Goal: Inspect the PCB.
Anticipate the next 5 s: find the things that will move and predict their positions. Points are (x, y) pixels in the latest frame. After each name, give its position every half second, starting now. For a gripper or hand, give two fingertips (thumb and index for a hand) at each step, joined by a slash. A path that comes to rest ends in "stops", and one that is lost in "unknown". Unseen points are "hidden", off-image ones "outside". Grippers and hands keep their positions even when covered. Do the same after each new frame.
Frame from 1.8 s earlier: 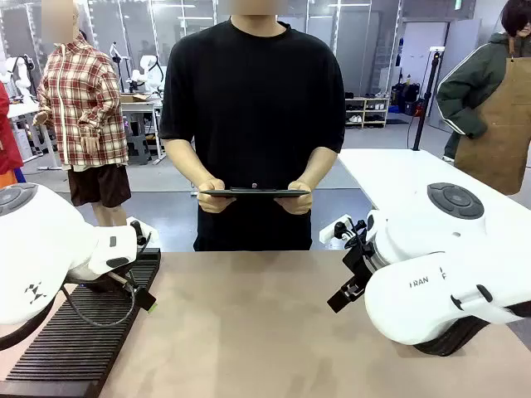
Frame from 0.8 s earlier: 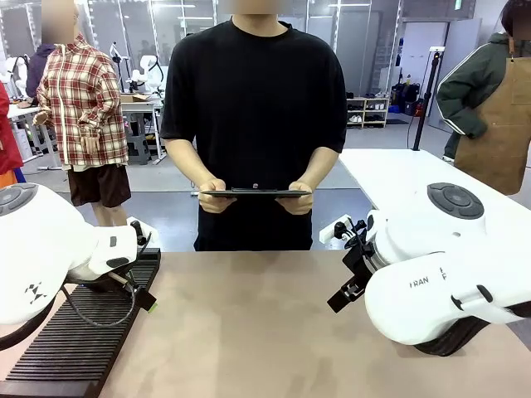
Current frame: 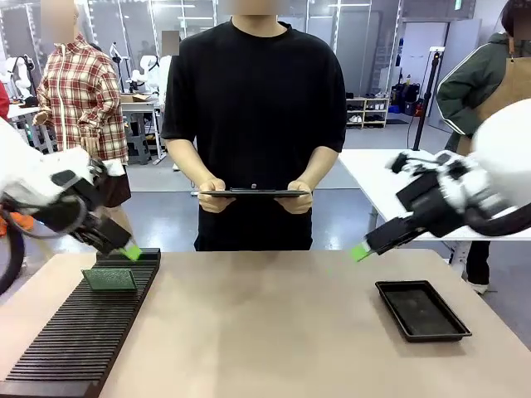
robot's left gripper: (135, 256)/(111, 250) (47, 218)/(44, 232) outside outside outside outside outside (7, 251)/(11, 218) (32, 260)/(48, 225) (33, 260)/(49, 224) (45, 271)/(62, 237)
robot's right gripper: (377, 250)/(356, 253) (446, 248)/(454, 226) (526, 276)/outside outside stops

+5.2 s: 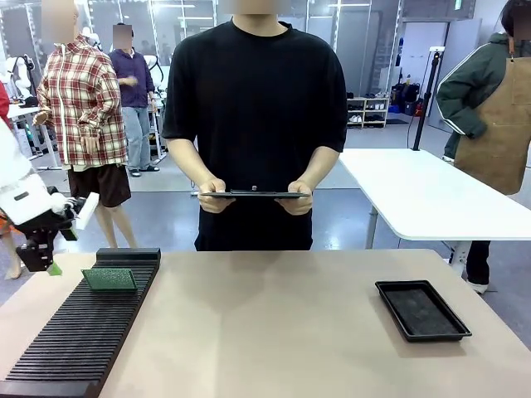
green circuit board: (109, 279) (109, 279) (109, 279) (109, 279) (109, 279) (107, 273) (106, 262) (114, 239) (137, 235) (135, 236) (162, 240)
pink pen: (254, 188) (256, 190) (255, 190) (256, 191) (257, 192) (259, 193) stops
hand on the right: (295, 192)/(276, 201) (294, 193)/(277, 201) (293, 193)/(277, 201) (294, 194)/(278, 202) (295, 195)/(279, 202) (296, 195)/(281, 203) (298, 195)/(282, 203) (300, 194)/(284, 202) stops
robot's left gripper: (55, 272)/(72, 240) (70, 278)/(86, 249) (86, 284)/(100, 256) (96, 282)/(98, 279) (96, 285)/(100, 276) (97, 281)/(97, 281) (90, 263)/(90, 262) (102, 251)/(102, 251) (132, 249)/(132, 249) (131, 249)/(131, 249) (162, 250)/(162, 251)

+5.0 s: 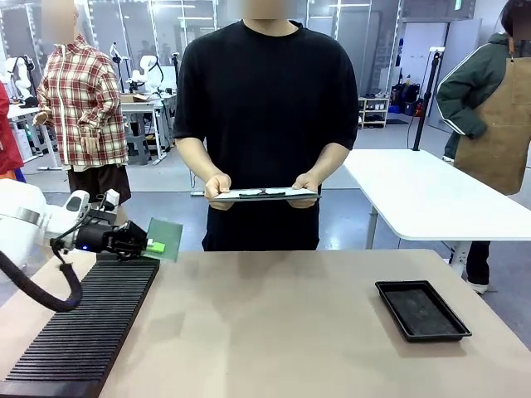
green circuit board: (162, 240) (183, 234) (195, 231) (195, 231) (195, 231) (195, 231) (195, 231) (195, 231) (195, 231) (201, 223) (217, 197)
clipboard with white paper: (264, 195) (270, 196) (274, 197) (277, 196) (279, 195) (288, 191) (296, 187) (289, 187) (282, 187) (283, 193) (288, 204)
pink pen: (263, 192) (268, 193) (272, 193) (275, 192) (277, 192) (287, 187) (296, 183) (289, 182) (282, 182) (281, 190) (288, 202)
hand on the left: (225, 192)/(236, 201) (230, 192)/(239, 203) (234, 191)/(241, 203) (235, 189)/(244, 202) (236, 187)/(246, 200) (206, 199)/(224, 206) (176, 213)/(201, 212) (183, 215)/(196, 217) (189, 218)/(191, 222) (199, 211)/(196, 218) (213, 185)/(210, 198)
hand on the right: (296, 188)/(287, 201) (300, 189)/(292, 203) (304, 190)/(296, 204) (306, 190)/(299, 204) (309, 191)/(301, 203) (315, 187)/(306, 200) (319, 184)/(308, 196) (311, 182)/(301, 195) (303, 180)/(294, 194) (304, 185)/(296, 199) (314, 194)/(307, 208)
robot's left gripper: (162, 250)/(162, 251) (190, 242)/(190, 243) (197, 240)/(197, 241) (197, 240)/(197, 241) (197, 240)/(197, 241) (197, 240)/(197, 241) (197, 240)/(197, 241) (197, 240)/(197, 241) (197, 239)/(197, 243) (190, 226)/(194, 252) (190, 226)/(193, 252)

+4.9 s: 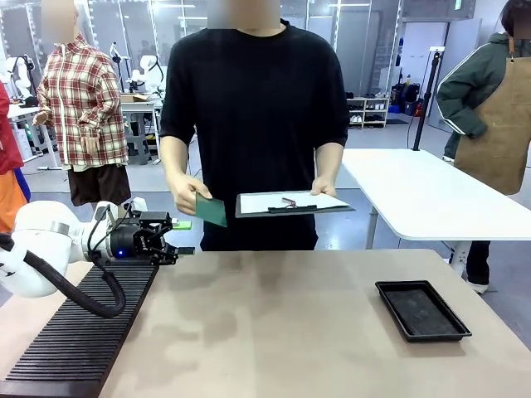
green circuit board: (211, 209) (244, 149) (293, 166) (292, 167) (292, 158) (298, 149) (310, 149) (322, 149) (320, 162) (307, 186) (309, 194)
clipboard with white paper: (289, 203) (285, 206) (290, 198) (286, 198) (285, 199) (289, 200) (296, 199) (302, 199) (302, 201) (296, 205) (296, 208)
pink pen: (289, 201) (284, 206) (290, 197) (285, 196) (284, 197) (288, 199) (295, 197) (301, 196) (300, 198) (293, 204) (294, 207)
hand on the left: (210, 197)/(205, 210) (224, 140)/(228, 148) (275, 161)/(277, 169) (272, 158)/(278, 169) (274, 158)/(276, 158) (281, 156)/(279, 148) (289, 153)/(292, 152) (298, 149)/(306, 156) (300, 159)/(306, 171) (296, 179)/(296, 193) (298, 186)/(297, 202)
hand on the right: (314, 193)/(307, 207) (314, 198)/(307, 211) (317, 192)/(312, 206) (315, 192)/(310, 206) (314, 192)/(309, 206) (317, 193)/(312, 207) (322, 194)/(315, 207) (327, 194)/(318, 207) (325, 195)/(318, 209) (320, 196)/(315, 212) (323, 198)/(317, 213)
robot's left gripper: (192, 228)/(195, 250) (189, 227)/(193, 253) (189, 227)/(193, 253) (189, 227)/(193, 253) (166, 203)/(173, 232) (12, 181)/(36, 220) outside outside stops

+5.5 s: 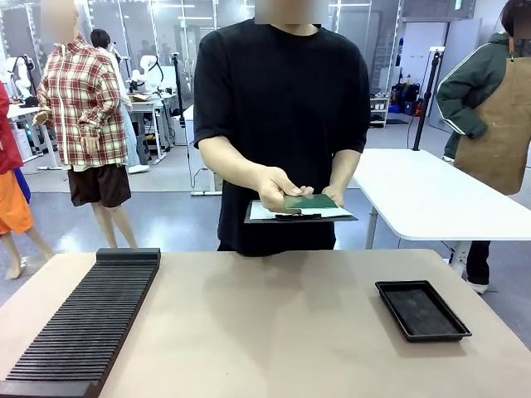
green circuit board: (310, 201) (315, 200) (322, 198) (328, 196) stops
clipboard with white paper: (297, 211) (302, 209) (306, 207) (310, 205) (313, 204) (314, 204) (314, 203) (314, 203) (312, 202) stops
pink pen: (295, 211) (299, 209) (304, 207) (308, 205) (310, 204) (311, 203) (311, 202) (311, 202) (310, 202) stops
hand on the left: (300, 192)/(299, 211) (304, 190)/(304, 210) (310, 189)/(309, 209) (316, 187)/(314, 207) (319, 186)/(317, 205) (318, 185)/(316, 204) stops
hand on the right: (326, 200)/(319, 215) (329, 197)/(323, 212) (332, 194)/(327, 210) (335, 191)/(330, 209) (337, 189)/(333, 208) (338, 189)/(334, 207) (339, 189)/(334, 206) (339, 189)/(334, 206) (338, 189)/(332, 206) (336, 190)/(331, 207) (334, 192)/(329, 208)
robot's right gripper: outside (485, 240)/(501, 188) (408, 224)/(412, 172) (359, 224)/(361, 172) (325, 218)/(324, 177) (318, 208)/(318, 187) (316, 201)/(316, 199) stops

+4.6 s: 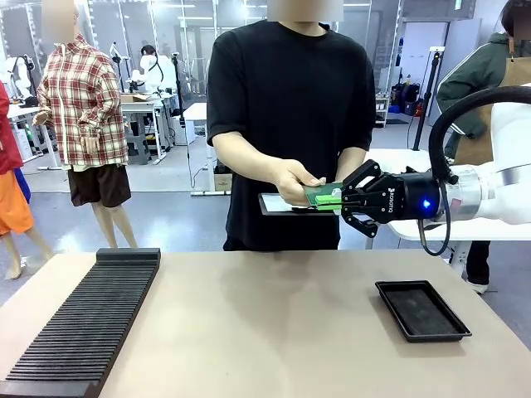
green circuit board: (330, 196) (330, 195) (330, 193) (330, 193) (338, 197) (386, 221) (411, 255) (417, 274) (415, 283) (413, 287) (407, 301)
clipboard with white paper: (311, 203) (309, 206) (305, 210) (301, 212) (290, 215) (292, 216) (287, 214) (265, 216) (251, 219) (252, 217) (255, 210)
pink pen: (309, 202) (306, 205) (302, 209) (297, 211) (281, 212) (272, 185) (281, 183) (254, 183) (237, 186) (222, 186) (201, 177)
hand on the left: (319, 182)/(314, 204) (315, 178)/(313, 206) (303, 167)/(312, 212) (294, 183)/(297, 210) (289, 211)/(281, 219) (277, 183)/(277, 191) (281, 176)/(286, 186) (254, 176)/(257, 187) (237, 180)/(241, 190) (222, 178)/(226, 189) (202, 172)/(206, 180)
hand on the right: (336, 190)/(330, 207) (333, 192)/(328, 209) (328, 196)/(324, 212) (324, 198)/(321, 213) (324, 198)/(316, 215) (324, 203)/(323, 218) (318, 203)/(319, 217) (296, 204)/(298, 219) (277, 204)/(281, 218) (275, 200)/(278, 214) (277, 196)/(276, 210)
robot's right gripper: (317, 203)/(317, 202) (317, 203)/(317, 202) (317, 203)/(317, 202) (317, 203)/(317, 202) (320, 206)/(320, 204) (382, 242)/(382, 241) (410, 280)/(410, 279) (414, 298)/(414, 298) (411, 305)/(410, 304) (410, 307)/(407, 305) (424, 317)/(398, 298)

